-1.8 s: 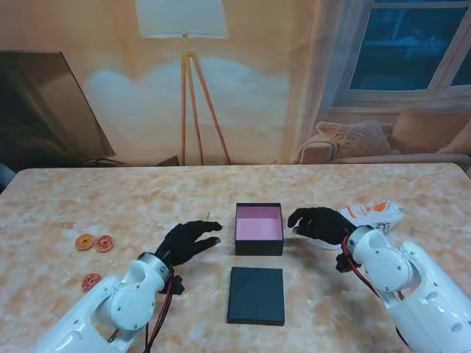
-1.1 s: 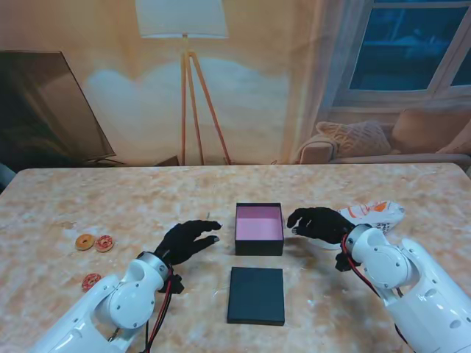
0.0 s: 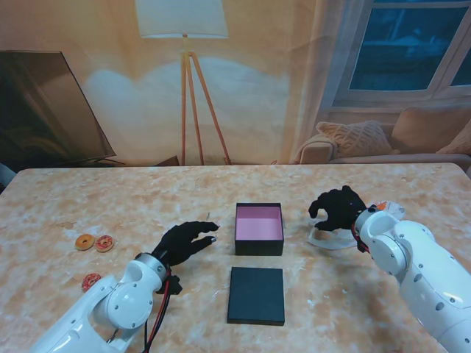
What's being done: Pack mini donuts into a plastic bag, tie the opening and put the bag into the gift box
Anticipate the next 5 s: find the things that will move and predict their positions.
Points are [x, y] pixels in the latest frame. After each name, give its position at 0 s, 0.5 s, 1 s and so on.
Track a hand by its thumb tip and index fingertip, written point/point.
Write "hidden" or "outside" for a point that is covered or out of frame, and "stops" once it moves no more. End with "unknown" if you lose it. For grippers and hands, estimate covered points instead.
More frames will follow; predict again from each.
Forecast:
white plastic bag with orange logo: [361, 223] [361, 223] [361, 223] [361, 223] [362, 223] [353, 224] [342, 220] [337, 218] [334, 218] stops
right robot hand: [316, 226]/[312, 215] [323, 233]/[320, 221] [330, 241]/[328, 227] [331, 241]/[328, 229] [331, 242]/[326, 226] [321, 225]/[323, 212] [314, 205]/[319, 195] [317, 198]/[315, 192] [318, 199]/[312, 195] [314, 198]/[309, 195] [313, 194]/[309, 189]

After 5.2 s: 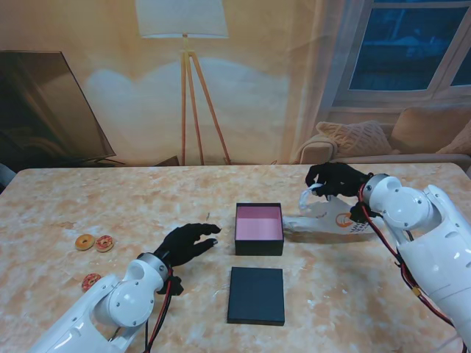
white plastic bag with orange logo: [333, 215] [327, 209] [318, 211] [309, 212] [309, 212] [311, 211] [311, 204] [297, 204] [290, 201] stops
left robot hand: [216, 241]/[220, 230] [217, 242]/[221, 231] [217, 242]/[220, 232] [216, 243]/[219, 232] [217, 243]/[220, 233] [217, 244]/[220, 233] [217, 244]/[220, 233] [217, 244]/[220, 233] [215, 245]/[219, 234] [207, 248]/[212, 236] [212, 237]/[221, 227]
right robot hand: [313, 191]/[309, 185] [312, 182]/[312, 173] [308, 182]/[305, 173] [304, 181]/[299, 173] [304, 183]/[295, 169] [305, 185]/[291, 165] [299, 174]/[291, 163] [294, 164]/[288, 152] [288, 163]/[286, 155] [285, 165]/[284, 158] [283, 164]/[282, 157]

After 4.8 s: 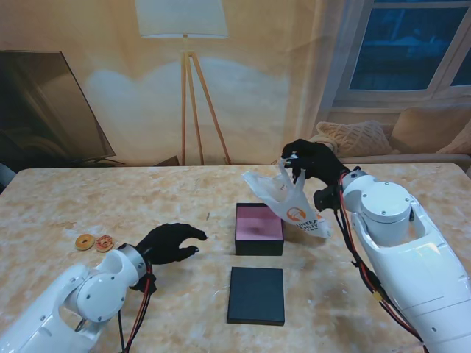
left robot hand: [198, 250]/[205, 238] [235, 215]/[246, 208] [264, 194]/[276, 188] [276, 184]/[285, 180] [275, 190]/[285, 187] [273, 199]/[284, 196] [268, 198]/[282, 193] [265, 198]/[280, 192] [263, 201]/[279, 196] [270, 204]/[280, 196] [268, 206]/[278, 199]
right robot hand: [284, 163]/[283, 157] [282, 164]/[281, 158] [281, 165]/[280, 159] [282, 164]/[280, 157] [283, 163]/[281, 156] [283, 163]/[281, 155] [281, 165]/[279, 158] [279, 166]/[276, 160] stops

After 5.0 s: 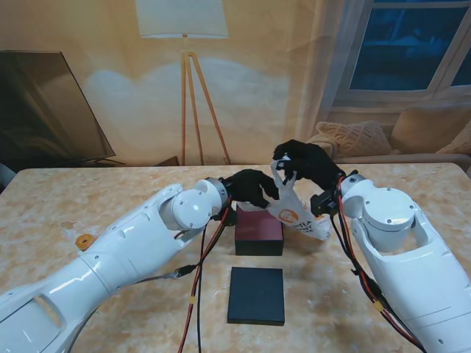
white plastic bag with orange logo: [286, 206] [284, 208] [285, 208] [288, 207] [284, 210] [283, 210] [287, 210] [293, 205] [291, 203] [288, 208] [283, 215]
left robot hand: [268, 206]/[278, 199] [266, 205]/[276, 201] [266, 206]/[275, 202] [265, 210]/[276, 201] [263, 209]/[274, 200] [271, 206]/[278, 200] [280, 204]/[287, 199] [282, 204]/[291, 201] [279, 204]/[287, 200] [274, 210]/[283, 200] [269, 216]/[280, 205]

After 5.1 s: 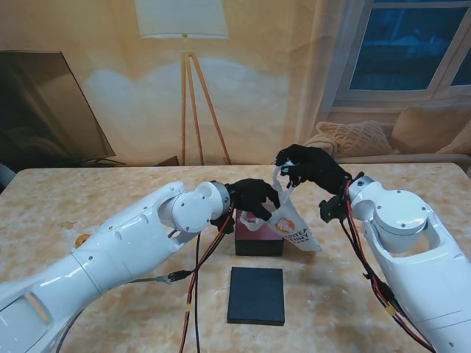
white plastic bag with orange logo: [283, 217] [277, 205] [277, 204] [284, 203] [286, 204] [283, 206] [282, 207] stops
left robot hand: [269, 218]/[279, 207] [270, 202]/[273, 196] [273, 205]/[272, 196] [277, 199]/[277, 191] [250, 209]/[252, 200] [202, 232]/[206, 220] [162, 240]/[169, 226] [123, 246]/[133, 230] [100, 250]/[112, 235] stops

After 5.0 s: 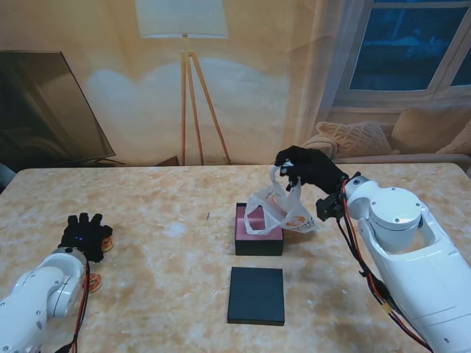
pink sprinkled mini donut: [105, 243] [107, 243] [112, 240] [141, 233] [195, 217] [237, 204] [253, 199] [266, 196] [275, 193] stops
left robot hand: [102, 248]/[111, 232] [104, 249]/[111, 232] [109, 249]/[117, 231] [139, 240]/[148, 225] [194, 226]/[202, 209] [235, 215]/[243, 197] [252, 210]/[259, 192] [265, 207]/[271, 189] [274, 204]/[279, 186] [273, 204]/[275, 185] [272, 202]/[272, 184]
right robot hand: [280, 171]/[277, 165] [280, 171]/[277, 165] [281, 171]/[277, 165] [282, 171]/[278, 165] [282, 171]/[279, 165] [283, 171]/[280, 165] [283, 169]/[280, 163] [283, 167]/[280, 160] [284, 164]/[281, 158] stops

